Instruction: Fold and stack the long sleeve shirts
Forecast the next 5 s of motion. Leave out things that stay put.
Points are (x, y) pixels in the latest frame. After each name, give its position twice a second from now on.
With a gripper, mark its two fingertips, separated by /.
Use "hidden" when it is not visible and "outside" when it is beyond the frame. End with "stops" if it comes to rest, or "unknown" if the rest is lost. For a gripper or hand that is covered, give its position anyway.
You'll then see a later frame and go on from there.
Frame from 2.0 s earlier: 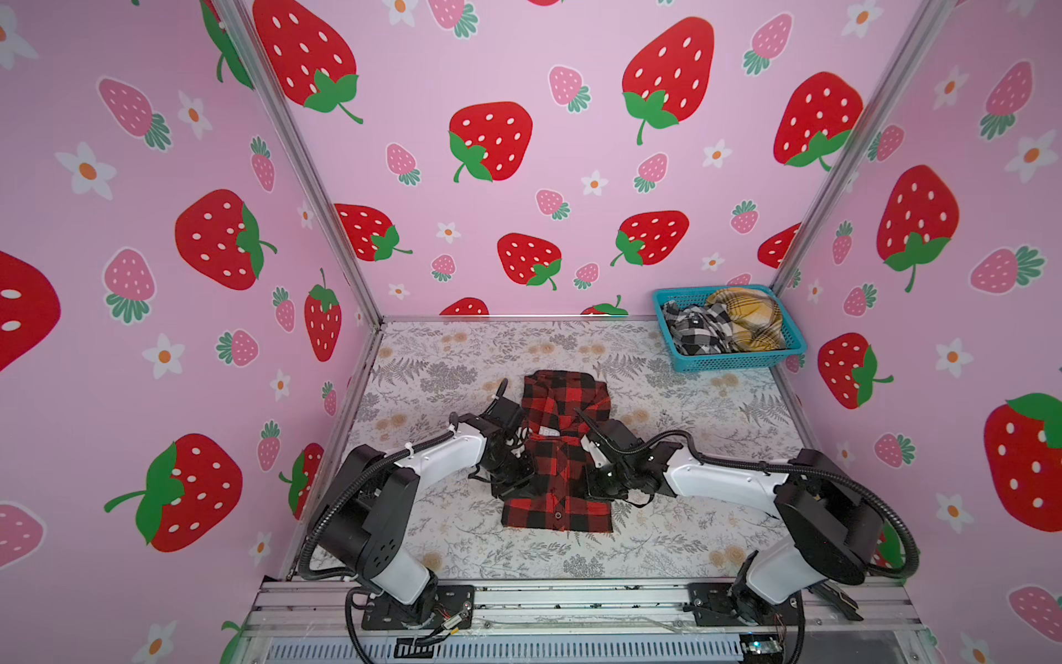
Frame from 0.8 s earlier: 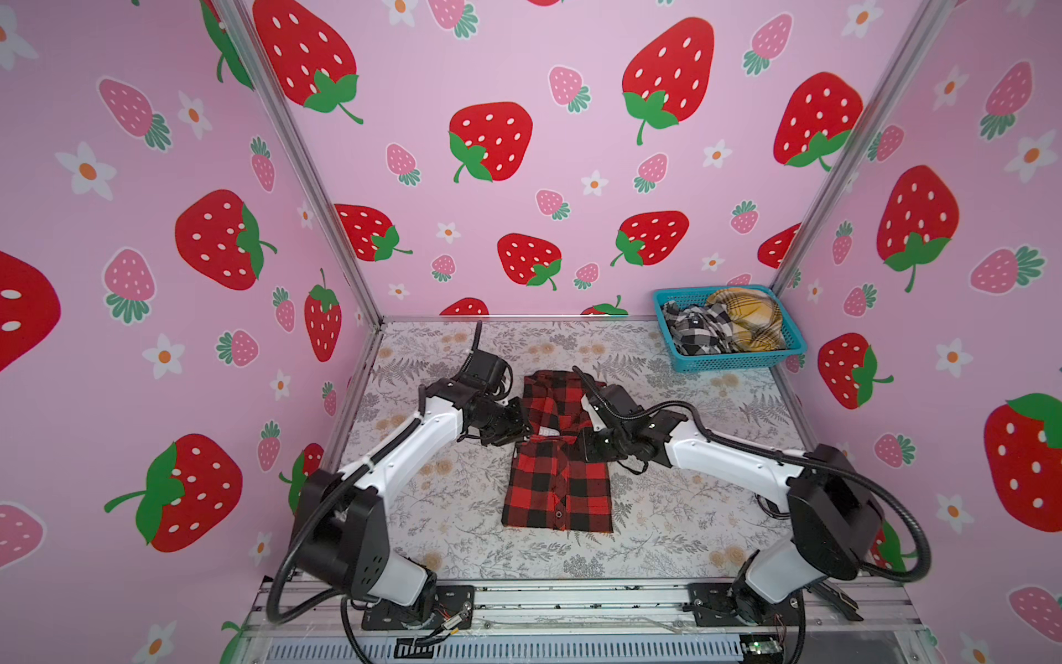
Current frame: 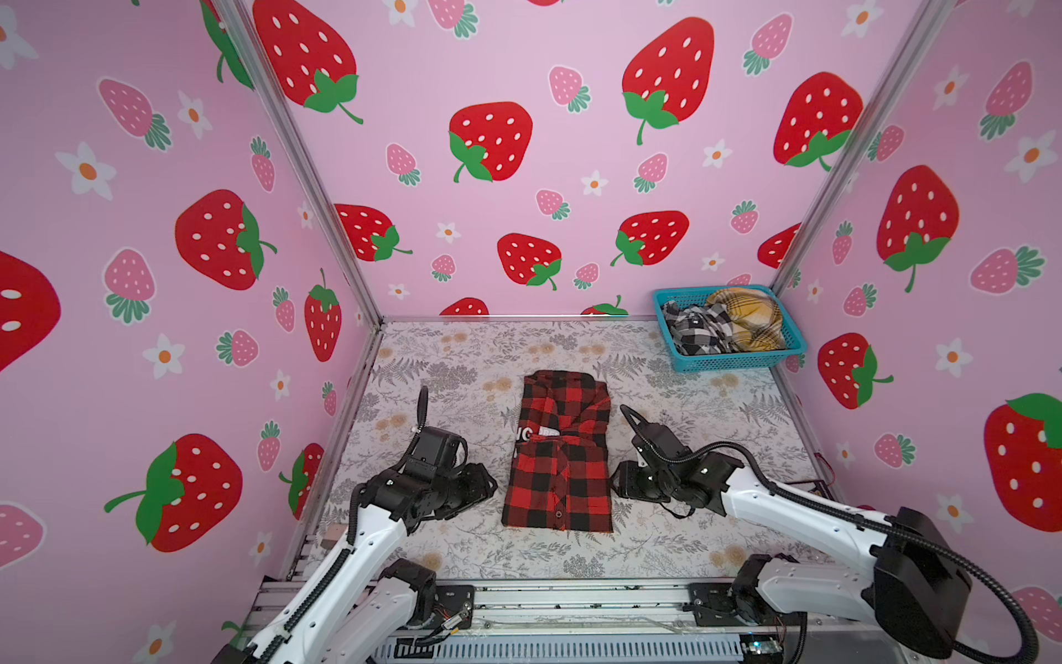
robot's left gripper: (473, 496)/(496, 483) (491, 513)/(509, 497) (490, 511)/(508, 496) (490, 516)/(506, 502) (490, 519)/(506, 506) (489, 516)/(508, 501) (491, 511)/(506, 499) (492, 517)/(506, 505) (488, 520)/(510, 500) stops
robot's right gripper: (610, 481)/(627, 486) (609, 461)/(624, 466) (603, 382)/(614, 386) (601, 394)/(605, 395) (591, 391)/(591, 391) (574, 373)/(589, 378) (539, 381)/(545, 382) (541, 397)/(544, 397) (530, 371)/(543, 372) (600, 475)/(618, 478) (607, 509)/(624, 518)

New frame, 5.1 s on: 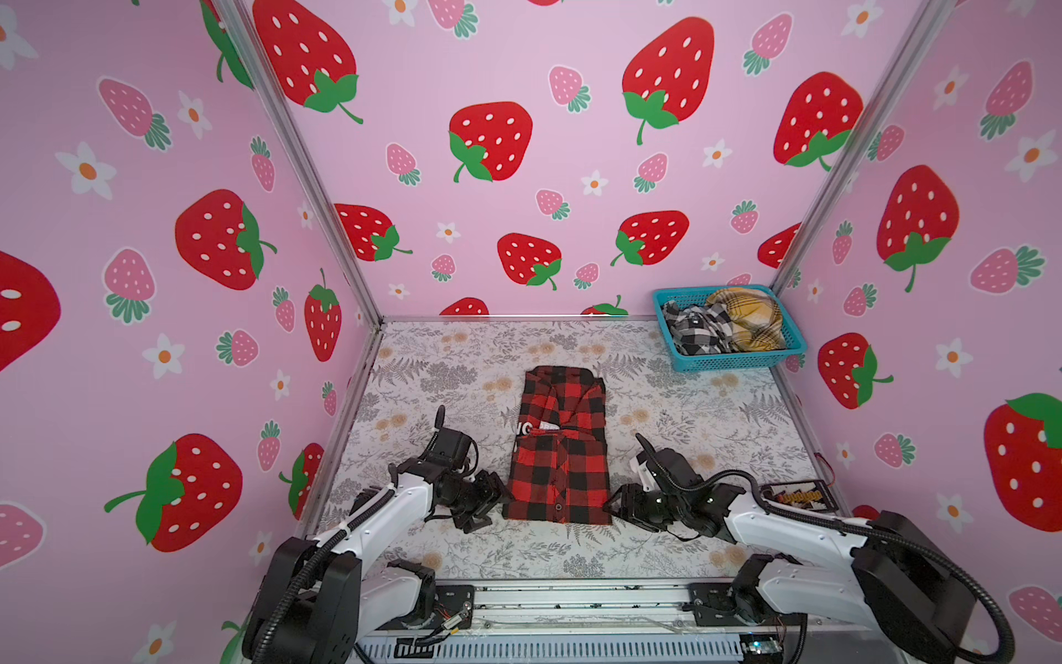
robot's left gripper: (493, 519)/(513, 498) (494, 524)/(513, 504) (507, 515)/(524, 496) (498, 520)/(515, 500) (503, 509)/(515, 492) (507, 506)/(516, 494) (512, 503)/(517, 495) (514, 498)/(516, 495) (514, 498)/(514, 498) (519, 502)/(519, 501) (520, 510)/(520, 510)
robot's right gripper: (604, 508)/(620, 517) (600, 513)/(611, 520) (595, 497)/(599, 499) (599, 488)/(612, 493) (600, 500)/(616, 507) (593, 495)/(605, 502) (593, 494)/(604, 500) (597, 496)/(599, 496) (600, 489)/(601, 489) (607, 495)/(607, 495) (613, 504)/(614, 504)

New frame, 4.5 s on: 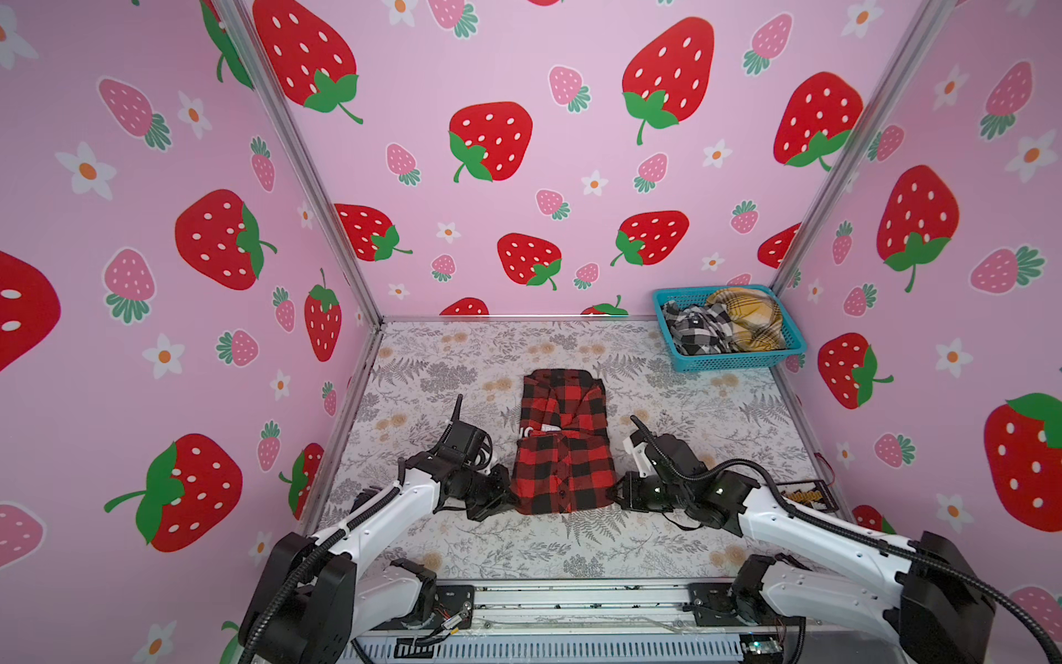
red and black plaid shirt: (564, 445) (565, 458) (566, 472) (565, 465) (563, 449) (561, 432) (564, 400) (569, 426) (573, 431) (575, 407) (576, 394)
robot's left gripper: (519, 502)/(519, 502) (520, 512)/(520, 512) (519, 531)/(520, 531) (516, 549)/(516, 548) (513, 547)/(513, 547) (515, 476)/(515, 476) (526, 400)/(527, 399) (525, 465)/(526, 465) (526, 504)/(526, 504) (525, 378)/(538, 369) (513, 367)/(529, 352)
robot's right gripper: (607, 495)/(608, 495) (613, 506)/(614, 506) (617, 525)/(618, 525) (614, 537)/(615, 537) (614, 538)/(614, 538) (611, 460)/(612, 461) (602, 370)/(602, 371) (617, 452)/(618, 453) (625, 492)/(625, 492) (615, 359)/(622, 366) (617, 358)/(636, 366)

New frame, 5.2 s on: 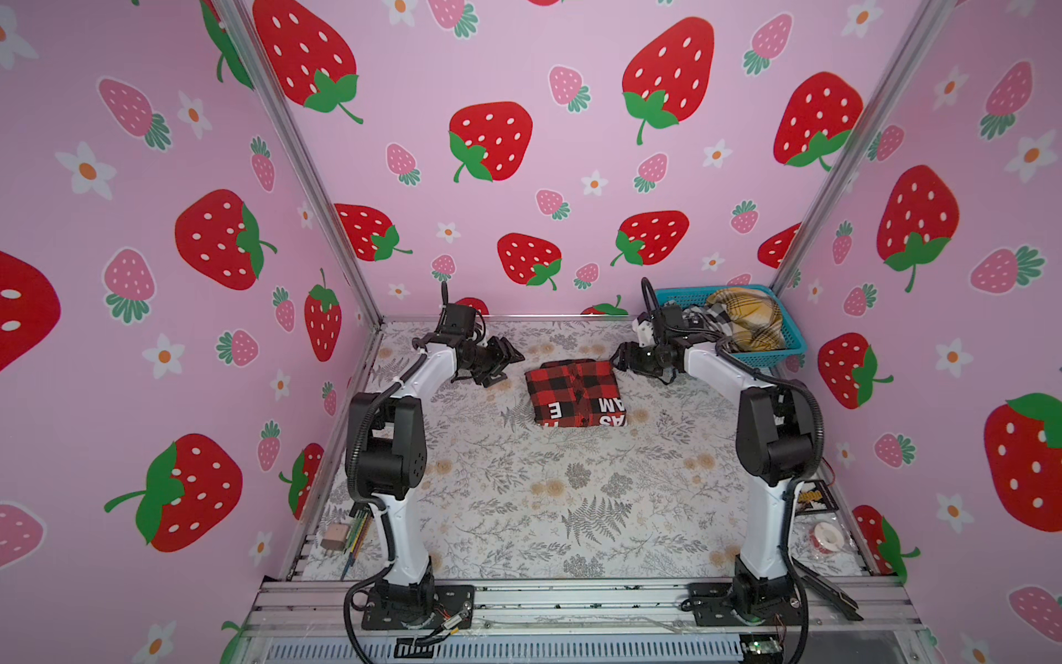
red and black plaid shirt: (576, 393) (576, 393) (577, 396) (577, 397) (574, 394) (579, 375) (581, 367) (578, 372) (572, 413) (565, 463) (561, 460)
robot's left gripper: (508, 373)/(524, 357) (526, 371)/(535, 361) (537, 372)/(544, 365) (522, 378)/(535, 363) (542, 364)/(542, 364) (556, 347)/(563, 334) (529, 354)/(543, 332) (549, 379)/(554, 374) (538, 454)/(542, 451) (502, 447)/(520, 428) (518, 441)/(518, 441)
robot's right gripper: (611, 361)/(630, 367) (594, 360)/(603, 363) (599, 361)/(601, 362) (598, 361)/(600, 361) (602, 361)/(604, 361) (613, 340)/(621, 345) (615, 349)/(632, 358) (601, 371)/(606, 374) (599, 418)/(603, 419) (586, 402)/(603, 406) (587, 409)/(589, 409)

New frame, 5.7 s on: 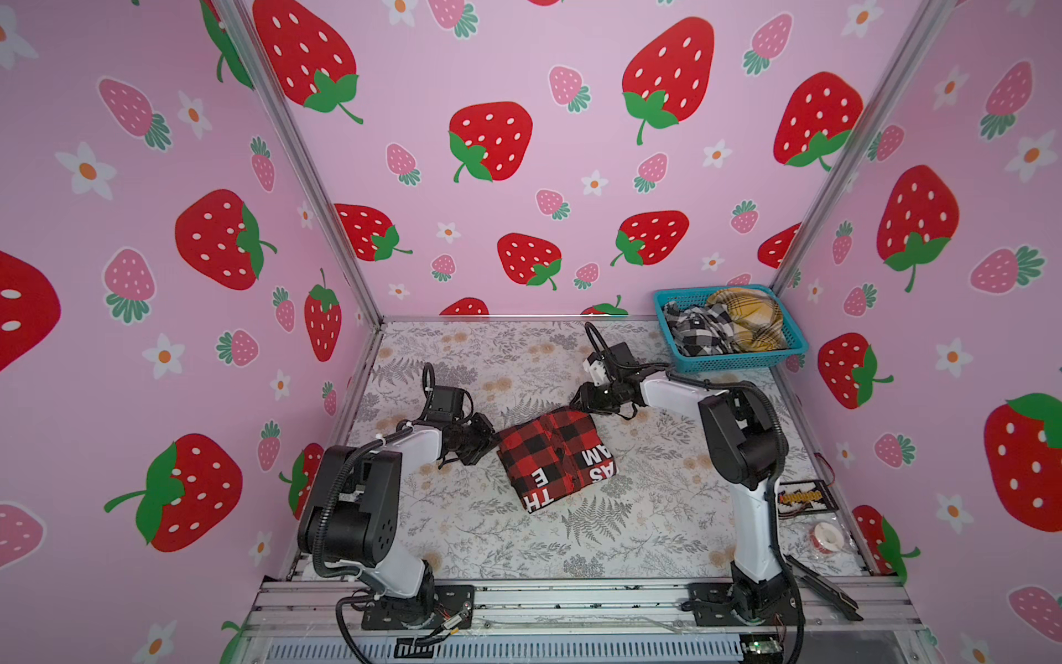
robot's left gripper: (498, 440)/(498, 439) (515, 436)/(524, 429) (540, 502)/(540, 502) (515, 500)/(515, 500) (534, 447)/(535, 446) (526, 441)/(526, 441) (538, 408)/(540, 406) (533, 422)/(534, 421) (526, 417)/(530, 414) (515, 463)/(515, 463) (513, 472)/(513, 472)
robot's right gripper: (570, 404)/(581, 407) (586, 413)/(598, 413) (588, 464)/(592, 464) (592, 487)/(598, 488) (563, 443)/(572, 443) (555, 432)/(561, 432) (577, 395)/(584, 396) (581, 419)/(586, 420) (584, 424)/(590, 424) (547, 452)/(555, 451) (545, 474)/(552, 473)

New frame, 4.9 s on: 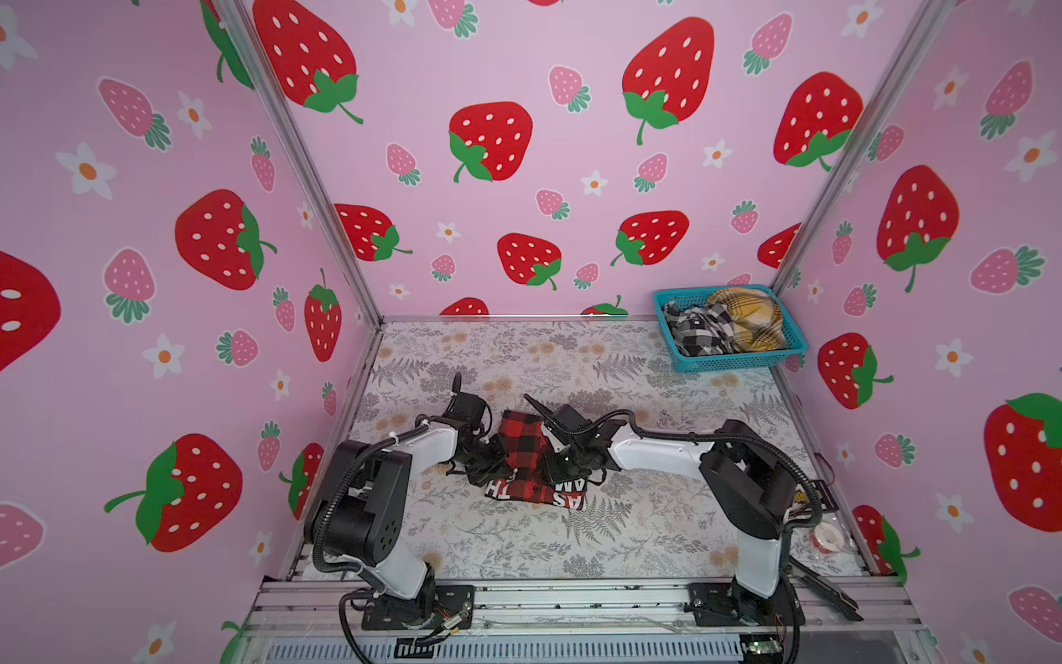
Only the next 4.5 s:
robot's left gripper: (512, 472)/(512, 472) (510, 471)/(510, 471) (508, 449)/(508, 449) (505, 438)/(505, 438) (506, 425)/(506, 425) (494, 408)/(498, 404) (467, 473)/(467, 473) (479, 471)/(490, 455) (483, 478)/(494, 454) (489, 473)/(498, 449)
robot's right gripper: (544, 475)/(551, 474) (560, 444)/(570, 444) (575, 436)/(582, 437) (571, 428)/(579, 429) (553, 425)/(559, 426) (563, 414)/(573, 414) (597, 444)/(611, 444) (592, 443)/(605, 443) (576, 441)/(589, 441) (569, 451)/(582, 451)

